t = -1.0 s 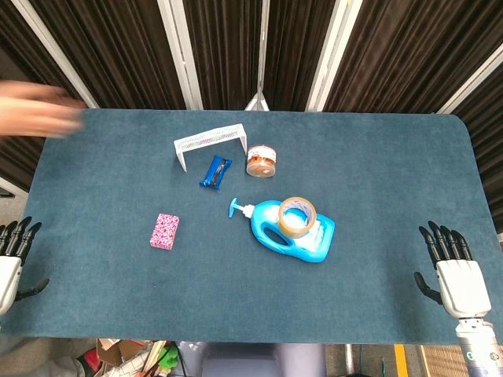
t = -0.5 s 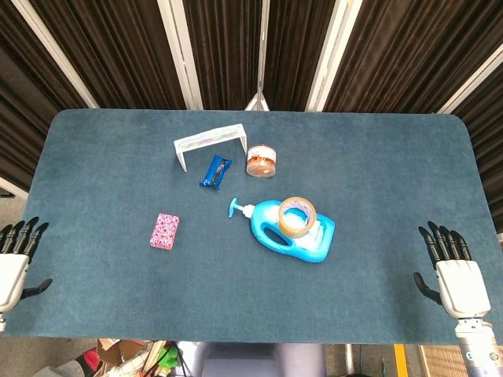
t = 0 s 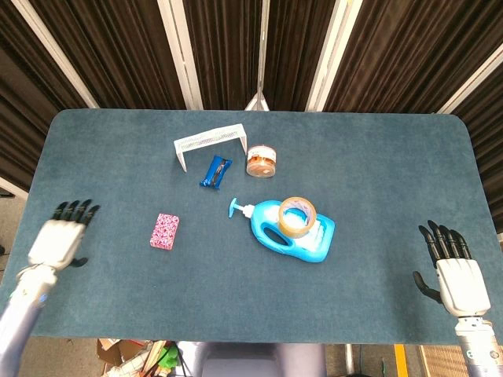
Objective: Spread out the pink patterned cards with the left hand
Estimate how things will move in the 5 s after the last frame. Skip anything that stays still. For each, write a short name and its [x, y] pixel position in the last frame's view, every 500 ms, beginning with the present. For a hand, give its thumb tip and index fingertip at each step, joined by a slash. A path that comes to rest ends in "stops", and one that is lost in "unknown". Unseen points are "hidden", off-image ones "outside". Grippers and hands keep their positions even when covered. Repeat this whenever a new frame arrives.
pink patterned card stack: [164, 231] [164, 231] [165, 231] [166, 232] [166, 239] [176, 262] [179, 267] [170, 264] [174, 265] [178, 267] [182, 264]
pink patterned card stack: [164, 232] [164, 232] [165, 232] [166, 232] [166, 240] [176, 263] [180, 267] stops
left robot hand: [87, 259]/[99, 206] [139, 254]/[156, 207] [156, 252]/[172, 207] [159, 250]/[174, 211] [157, 258]/[174, 218] [166, 280]/[188, 243] [165, 285]/[191, 240] [157, 281]/[183, 234] [164, 286]/[186, 245] [169, 285]/[190, 247] [172, 282]/[193, 244]

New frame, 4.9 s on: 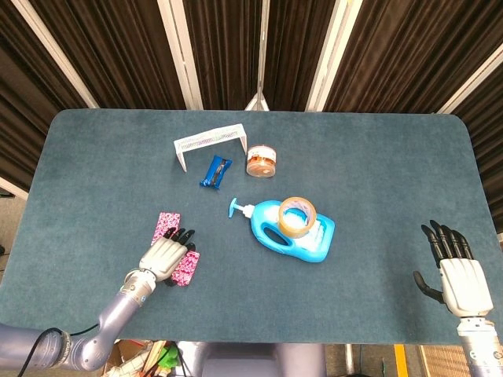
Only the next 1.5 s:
pink patterned card stack: [183, 267] [178, 253] [136, 263] [128, 262]
left robot hand: [173, 284]/[194, 247] [168, 272]/[188, 233] [127, 281]/[145, 242] [116, 284]/[137, 236]

